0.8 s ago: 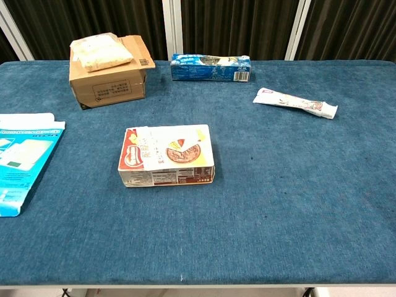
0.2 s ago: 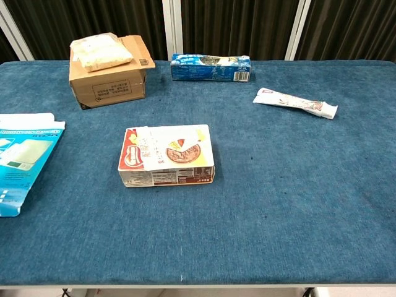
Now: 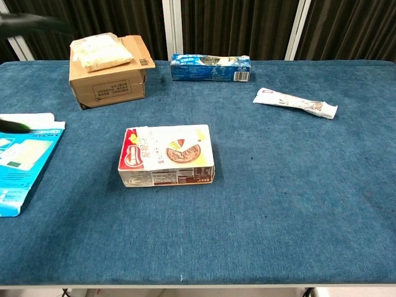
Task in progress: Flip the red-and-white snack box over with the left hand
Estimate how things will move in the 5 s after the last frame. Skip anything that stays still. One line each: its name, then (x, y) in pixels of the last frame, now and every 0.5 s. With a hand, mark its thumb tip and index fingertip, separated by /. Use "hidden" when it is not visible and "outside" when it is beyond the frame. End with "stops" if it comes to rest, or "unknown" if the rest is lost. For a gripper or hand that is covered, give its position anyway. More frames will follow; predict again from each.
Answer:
red-and-white snack box: (166, 156) (166, 156) (166, 156) (167, 156) (173, 151) (206, 109) (201, 88) (188, 110) (179, 110) (170, 109) (161, 110)
left robot hand: (30, 129)/(71, 28) (144, 163)/(181, 90) (192, 172)/(211, 110) (200, 178)/(208, 123) (204, 170)/(207, 120) (238, 116)/(226, 62) (222, 78)/(207, 36) (205, 107)/(193, 62) (192, 109)/(182, 61) (179, 112)/(175, 54) (167, 115)/(171, 48)

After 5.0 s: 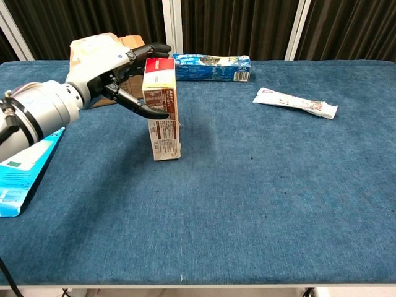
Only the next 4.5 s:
red-and-white snack box: (161, 110) (157, 110) (158, 110) (158, 110) (161, 99) (171, 88) (205, 89) (201, 120) (194, 131) (193, 132)
left robot hand: (168, 115)/(171, 48) (154, 113)/(171, 40) (137, 95)/(168, 21) (148, 108)/(173, 50) (152, 92)/(168, 43) (161, 78)/(168, 36) (185, 83)/(185, 41) (178, 124)/(181, 73) (147, 134)/(156, 71) (120, 126)/(132, 61)

